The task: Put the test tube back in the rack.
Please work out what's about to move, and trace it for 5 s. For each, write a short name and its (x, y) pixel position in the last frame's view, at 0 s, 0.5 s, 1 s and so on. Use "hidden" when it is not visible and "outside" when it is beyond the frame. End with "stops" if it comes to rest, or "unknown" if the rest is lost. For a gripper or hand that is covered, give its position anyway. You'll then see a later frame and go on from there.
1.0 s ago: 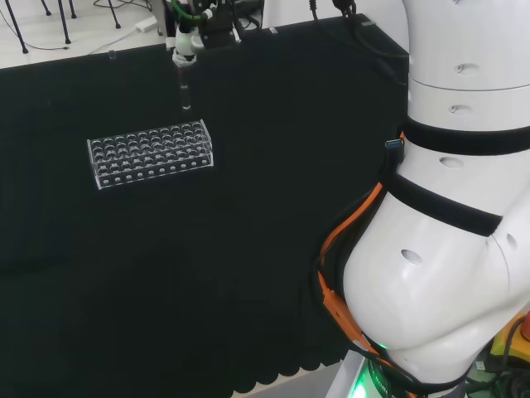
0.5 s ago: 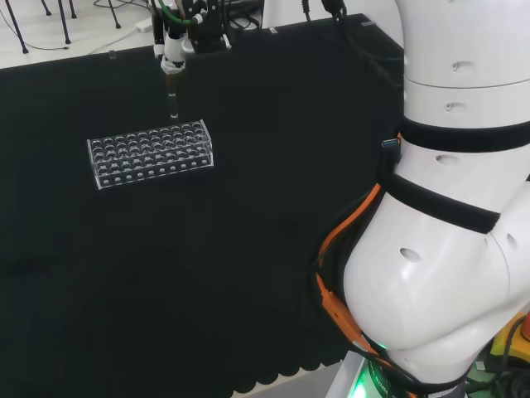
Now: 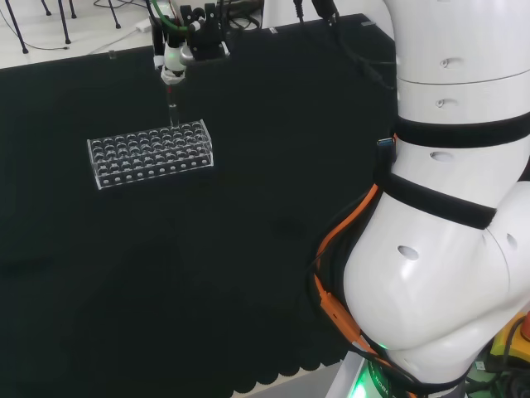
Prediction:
clear glass test tube: (172, 99) (173, 109) (176, 118) (176, 116) (177, 115) (178, 116) (178, 114) (175, 113) (175, 117) stops
robot's hand: (176, 72) (177, 84) (180, 90) (179, 87) (180, 85) (180, 91) (181, 89) (177, 89) (178, 93) stops

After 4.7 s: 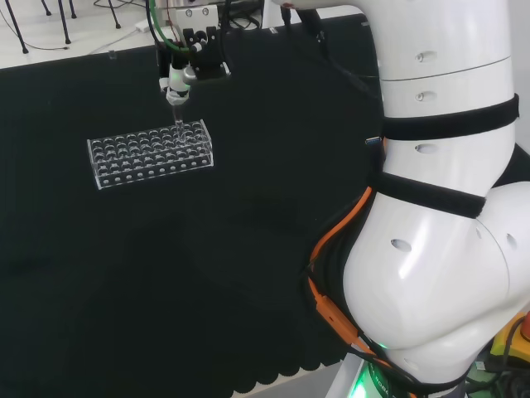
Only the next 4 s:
clear glass test tube: (178, 119) (178, 122) (178, 125) (178, 129) (179, 133) (180, 137) (178, 141) (173, 142) (173, 141)
robot's hand: (180, 93) (178, 99) (176, 104) (180, 107) (182, 111) (182, 116) (180, 123) (171, 121) (157, 89)

